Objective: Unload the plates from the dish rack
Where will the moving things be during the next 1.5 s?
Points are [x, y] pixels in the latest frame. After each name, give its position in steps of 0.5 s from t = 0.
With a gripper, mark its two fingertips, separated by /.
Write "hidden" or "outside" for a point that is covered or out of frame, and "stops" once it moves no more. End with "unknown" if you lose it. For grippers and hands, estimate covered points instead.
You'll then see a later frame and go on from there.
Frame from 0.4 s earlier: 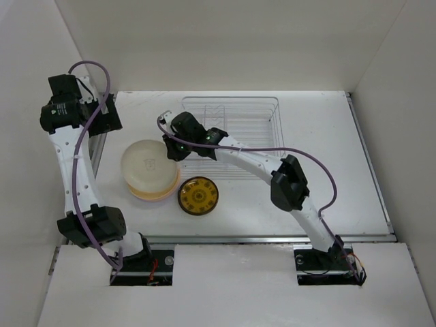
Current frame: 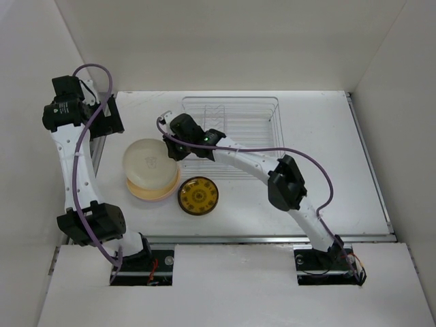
cream plate: [151, 164] [151, 173] [151, 177] [151, 177]
robot's left gripper: [92, 138]/[121, 130] [94, 139]/[123, 131] [94, 137]/[122, 128] [78, 149]/[109, 139]
robot's right gripper: [169, 156]/[170, 155] [158, 164]/[172, 151] [168, 133]/[188, 118] [306, 114]/[334, 120]

